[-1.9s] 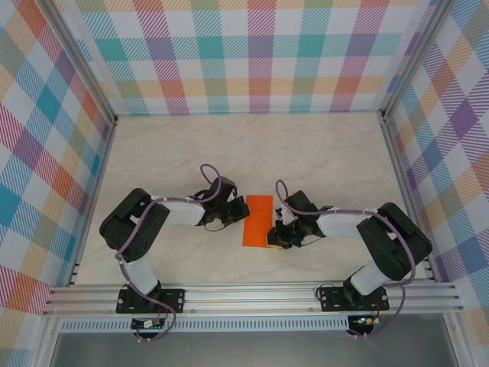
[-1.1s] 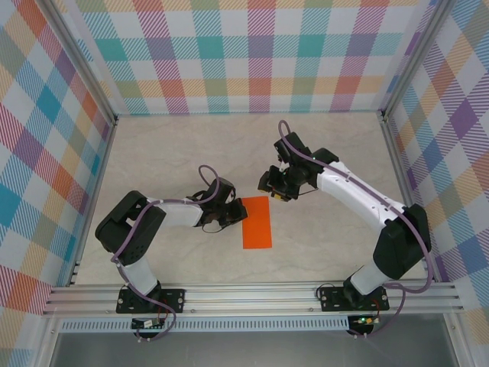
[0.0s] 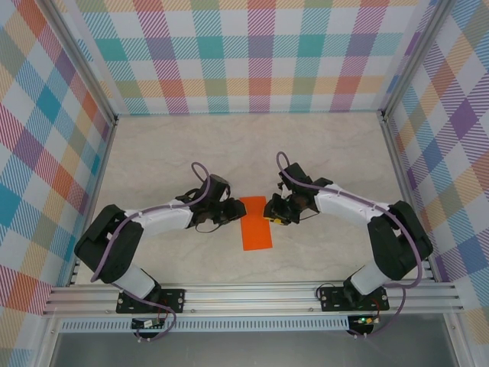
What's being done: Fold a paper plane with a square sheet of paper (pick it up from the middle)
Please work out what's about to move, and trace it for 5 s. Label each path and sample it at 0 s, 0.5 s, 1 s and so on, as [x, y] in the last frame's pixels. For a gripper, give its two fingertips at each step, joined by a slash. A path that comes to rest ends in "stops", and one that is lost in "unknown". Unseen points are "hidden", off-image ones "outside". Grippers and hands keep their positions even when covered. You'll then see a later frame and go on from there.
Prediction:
robot's left gripper: [240, 215]/[245, 213] [236, 218]/[245, 213] [237, 220]/[246, 215] [238, 222]/[248, 217] [243, 222]/[251, 218] [246, 223]/[252, 219] [255, 210]/[256, 210] [259, 202]/[259, 202] [252, 210]/[260, 206] [251, 210]/[262, 204] [256, 206]/[256, 206]
robot's right gripper: [265, 217]/[271, 220] [260, 221]/[267, 224] [262, 224]/[269, 227] [262, 222]/[270, 226] [265, 226]/[273, 230] [268, 223]/[279, 228] [270, 219]/[283, 224] [273, 212]/[291, 216] [267, 221]/[282, 223] [261, 224]/[270, 226] [264, 218]/[273, 220]

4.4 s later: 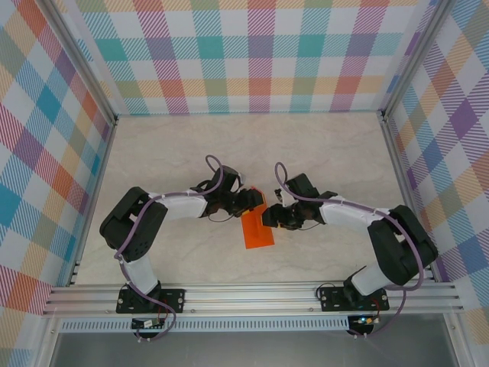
orange folded paper: [257, 217] [256, 217] [260, 203] [255, 209] [253, 213] stops
robot's left gripper: [253, 208]/[263, 203] [255, 207]/[257, 207] [264, 189]/[264, 189] [261, 201]/[261, 201] [258, 201]/[259, 200] [258, 201]/[259, 200] [258, 201]/[259, 200] [247, 202]/[258, 199] [223, 204]/[239, 199] [216, 212]/[232, 206] [224, 212]/[235, 208]
robot's right gripper: [262, 223]/[273, 225] [261, 221]/[271, 222] [276, 211]/[286, 213] [277, 212]/[288, 215] [258, 228]/[274, 227] [245, 238]/[263, 228] [250, 231]/[259, 226] [253, 228]/[256, 227] [251, 226]/[254, 225] [252, 224]/[255, 224] [256, 223]/[259, 223]

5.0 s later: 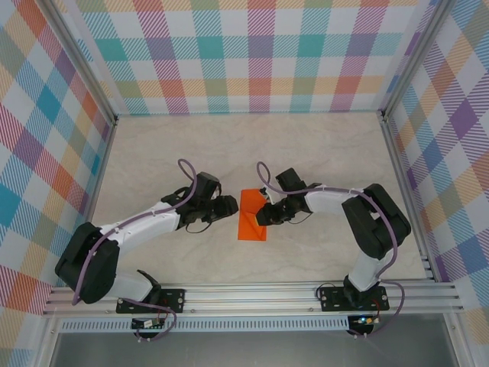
robot's left gripper: [224, 212]/[235, 208] [229, 218]/[240, 215] [236, 216]/[244, 214] [244, 216]/[248, 214] [249, 216]/[252, 215] [249, 216]/[252, 214] [248, 210]/[253, 207] [247, 211]/[252, 209] [253, 211]/[253, 211] [256, 212]/[256, 212] [255, 217]/[255, 217]

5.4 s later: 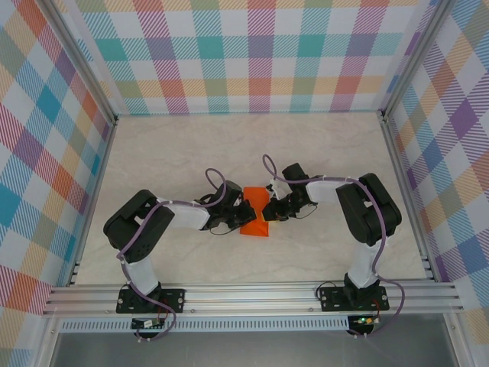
robot's right gripper: [263, 220]/[265, 220] [268, 210]/[272, 211] [257, 227]/[259, 227] [259, 231]/[261, 231] [262, 233]/[265, 234] [261, 234]/[264, 235] [265, 237]/[268, 237] [264, 234]/[265, 234] stops

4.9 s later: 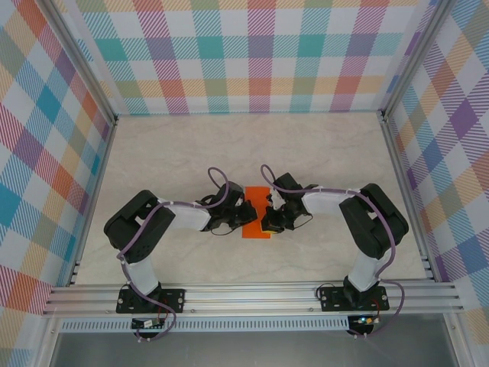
robot's left gripper: [256, 217]/[257, 217] [254, 215]/[254, 215] [247, 211]/[247, 211] [241, 204]/[241, 204] [252, 215]/[252, 215] stops
robot's right gripper: [263, 232]/[263, 232] [263, 232]/[263, 232] [263, 232]/[263, 232] [263, 231]/[263, 231] [262, 231]/[263, 231] [259, 225]/[260, 226] [256, 227]/[258, 227] [264, 235]/[266, 236] [271, 237]/[277, 238] [268, 223]/[277, 226] [266, 220]/[272, 223]

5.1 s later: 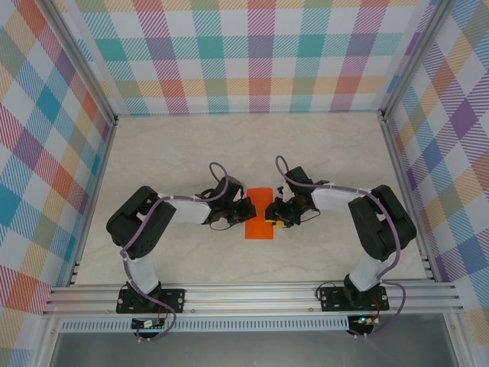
orange folded paper: [259, 213] [259, 213] [259, 213] [261, 211] [266, 206] [268, 204] [265, 207] [261, 210] [262, 213] stops
robot's left gripper: [255, 214]/[255, 214] [255, 214]/[255, 214] [254, 214]/[255, 214] [253, 215]/[253, 215] [248, 209]/[254, 206] [204, 209]/[218, 202] [180, 218]/[196, 208] [181, 221]/[197, 211] [215, 212]/[226, 207] [245, 204]/[250, 202] [253, 207]/[256, 205]
robot's right gripper: [266, 220]/[272, 223] [266, 220]/[274, 223] [265, 221]/[272, 224] [263, 221]/[270, 224] [266, 222]/[267, 223] [290, 201]/[291, 201] [296, 215]/[298, 215] [248, 219]/[261, 219] [260, 217]/[265, 219] [265, 225]/[268, 226] [262, 224]/[266, 225]

